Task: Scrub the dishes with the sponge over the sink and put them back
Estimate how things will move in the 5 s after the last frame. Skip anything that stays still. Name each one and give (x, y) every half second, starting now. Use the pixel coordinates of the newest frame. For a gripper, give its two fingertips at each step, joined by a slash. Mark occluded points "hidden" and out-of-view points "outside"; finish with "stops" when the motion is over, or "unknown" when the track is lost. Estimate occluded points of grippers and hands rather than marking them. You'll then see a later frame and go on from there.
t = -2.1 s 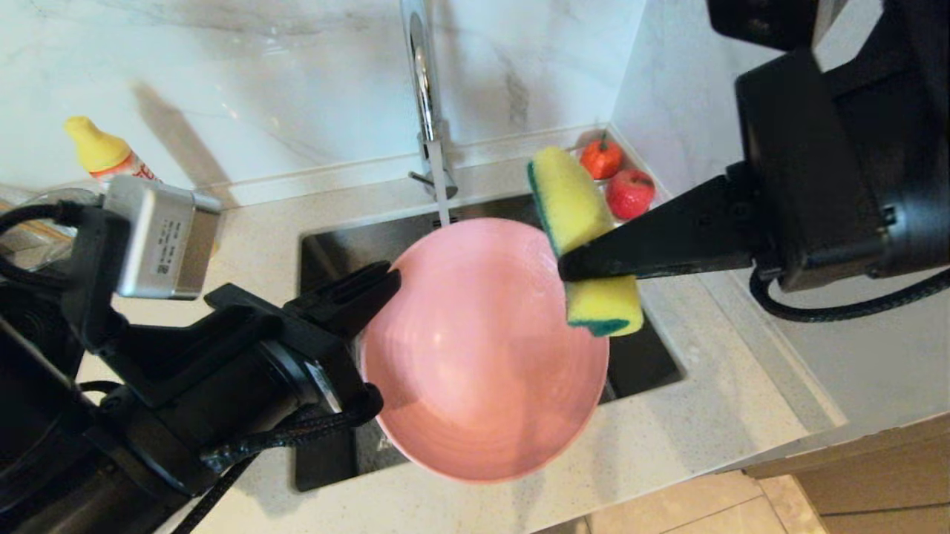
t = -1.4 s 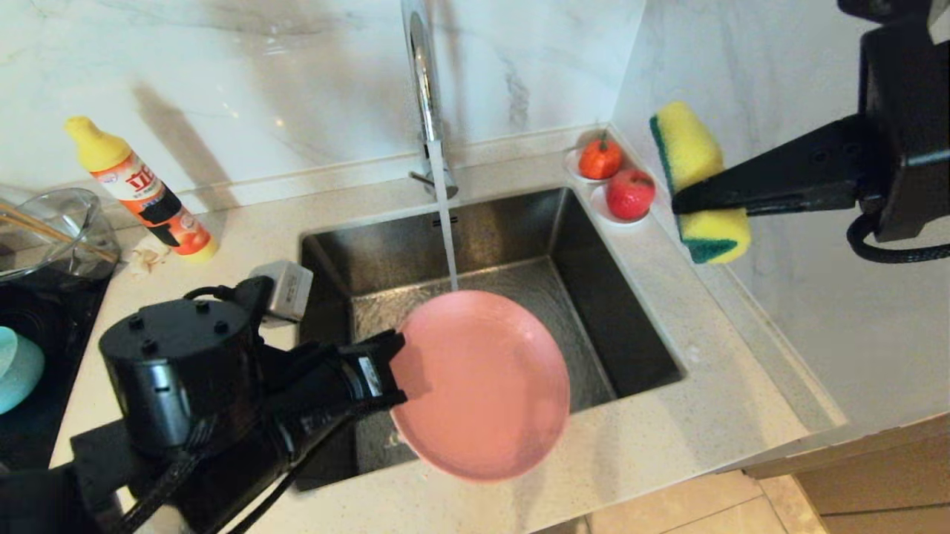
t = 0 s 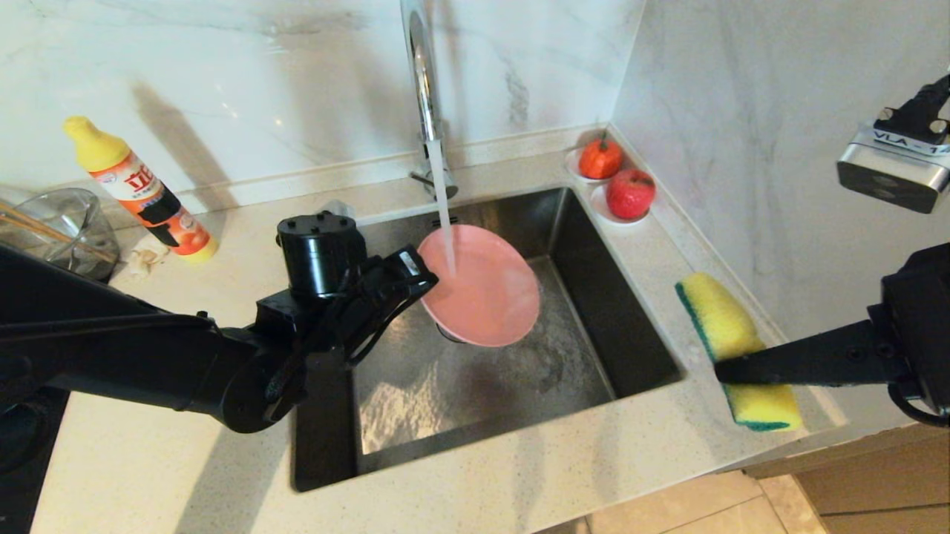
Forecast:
pink plate: (477, 286) (466, 288) (456, 291) (439, 293) (390, 296) (346, 294) (322, 271) (315, 270) (306, 287) (295, 308) (261, 320)
yellow and green sponge: (739, 355) (742, 366) (746, 378) (748, 387) (748, 386) (749, 389) (753, 403) (746, 407) (743, 411) (741, 415) (730, 414)
robot's left gripper: (416, 258)/(417, 258) (396, 230)/(397, 229) (384, 217)/(385, 217) (388, 267)/(389, 267) (358, 295)/(359, 295) (267, 246)/(268, 246) (251, 214)/(252, 215) (252, 213)/(253, 214) (247, 212)/(248, 213) (225, 259)/(227, 259) (187, 282)/(189, 282)
robot's right gripper: (727, 379)/(729, 379) (729, 397)/(730, 397) (738, 410)/(739, 410) (738, 413)/(739, 413) (737, 409)/(738, 409) (740, 415)/(741, 415) (744, 430)/(745, 430) (735, 433)/(736, 433) (724, 429)/(725, 428) stops

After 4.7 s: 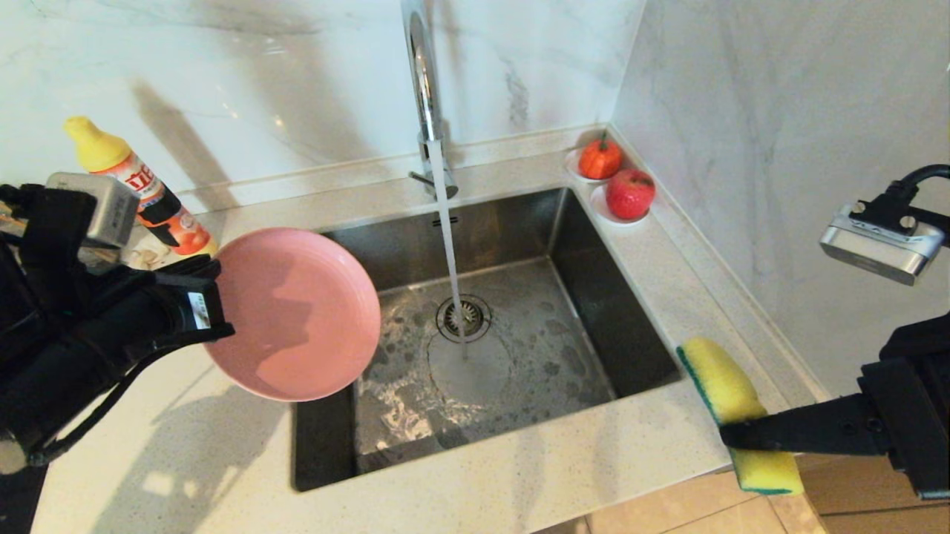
pink plate: (291, 314) (245, 323) (200, 332) (157, 340) (156, 346) stops
yellow and green sponge: (741, 417) (725, 413) (709, 410) (694, 406) (691, 407) (688, 408) (690, 410) (698, 406) (711, 398) (720, 404) (725, 419)
robot's left gripper: (215, 262)/(216, 262) (162, 278)/(163, 277) (88, 295)/(89, 295) (67, 329)/(68, 329) (73, 356)/(74, 355) (66, 371)/(73, 366) (24, 349)/(68, 318) (108, 252)/(109, 251) (225, 206)/(227, 206) (53, 188)/(55, 188) outside
robot's right gripper: (731, 443)/(732, 442) (721, 426)/(722, 426) (701, 426)/(703, 426) (685, 427)/(687, 427) (682, 429)/(683, 429) (680, 429)/(681, 429) (682, 432)/(684, 431) (687, 425)/(689, 425) (704, 415)/(705, 415) (711, 428)/(712, 428) (716, 438)/(718, 438)

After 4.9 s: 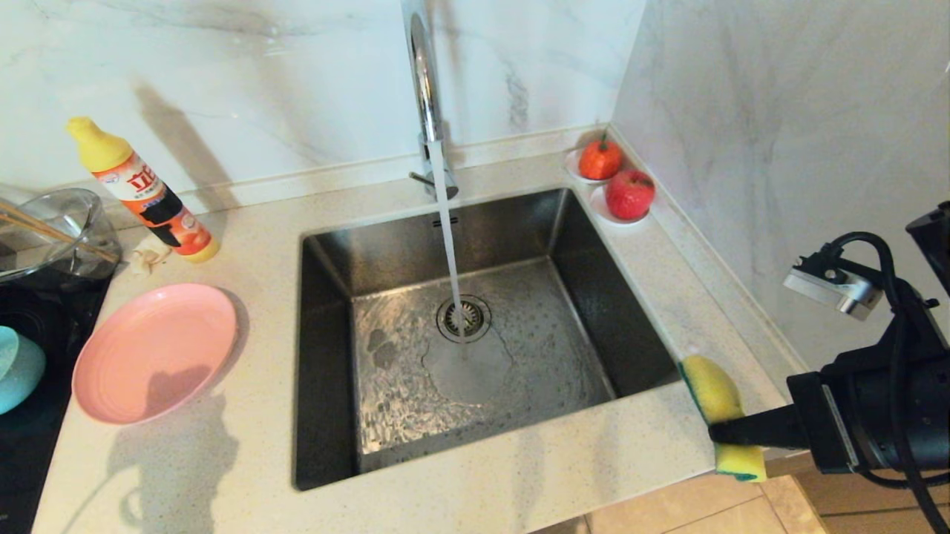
yellow and green sponge: (724, 418) (732, 424) (752, 425) (767, 430) (763, 438) (755, 428) (741, 413) (724, 401) (716, 376) (715, 360) (710, 353)
robot's right gripper: (716, 438)/(717, 438) (723, 443)/(725, 443) (743, 438)/(744, 438) (776, 452)/(778, 451) (753, 450)/(755, 450) (751, 443)/(753, 442) (734, 424)/(735, 424) (714, 415)/(715, 415) (707, 389)/(708, 388) (710, 370)/(711, 370) (704, 364)/(705, 364)

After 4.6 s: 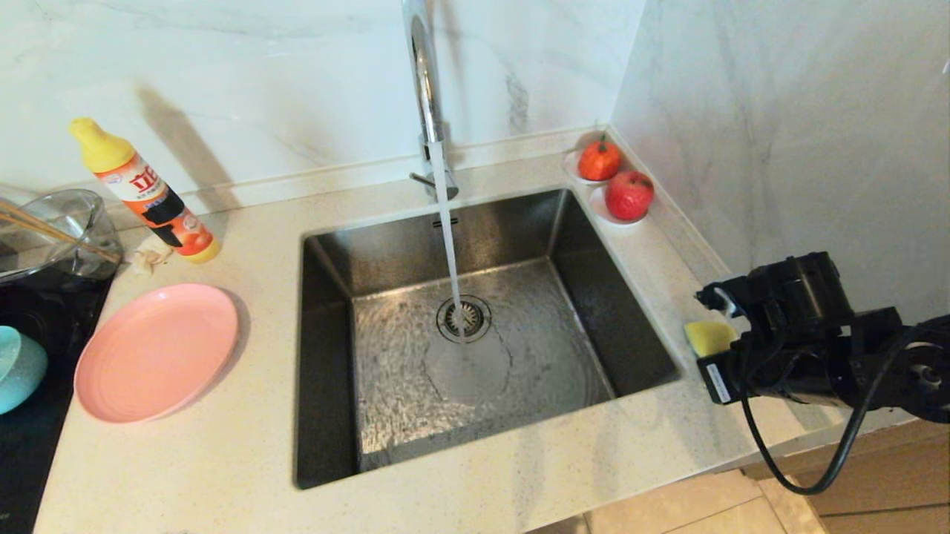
robot's right gripper: (709, 368)/(710, 368) (703, 365)/(705, 364) (688, 366)/(719, 356) (682, 358)/(739, 343) (689, 333)/(734, 320) (730, 298)/(731, 298) (813, 308)/(814, 307) (905, 411)/(906, 410) outside outside outside

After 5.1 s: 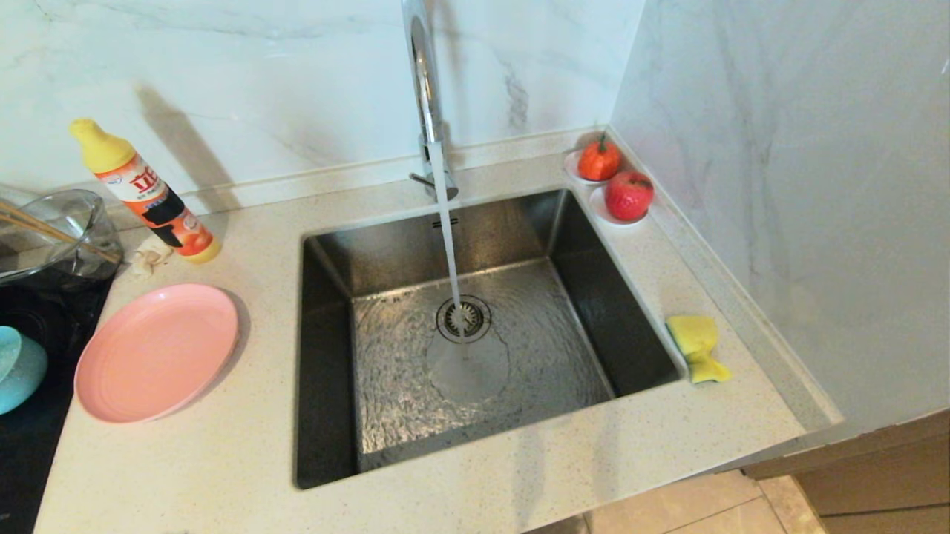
robot's left gripper: outside outside outside outside outside outside (246, 158)/(247, 157) (383, 201)/(384, 200) (399, 235)/(400, 234) (405, 235)/(406, 234) (408, 224)/(408, 224)

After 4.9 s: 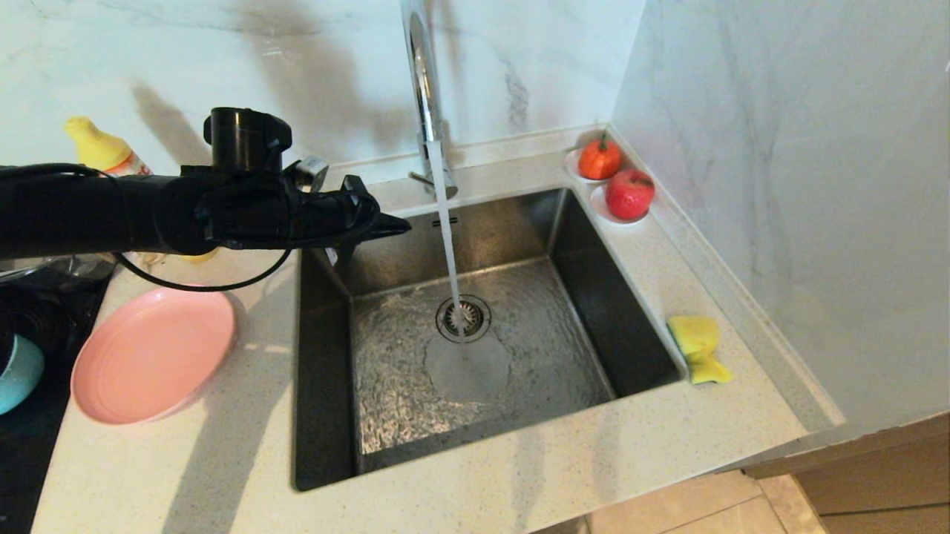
robot's left gripper: (407, 226)/(408, 225) (411, 201)/(411, 200) (413, 198)/(413, 197) (415, 189)/(416, 188) (416, 184)/(416, 183) (416, 179)/(417, 178) (415, 173)/(416, 173) (413, 166)/(414, 165) (411, 167)/(412, 166) (407, 150)/(408, 149) (347, 134)/(348, 134)

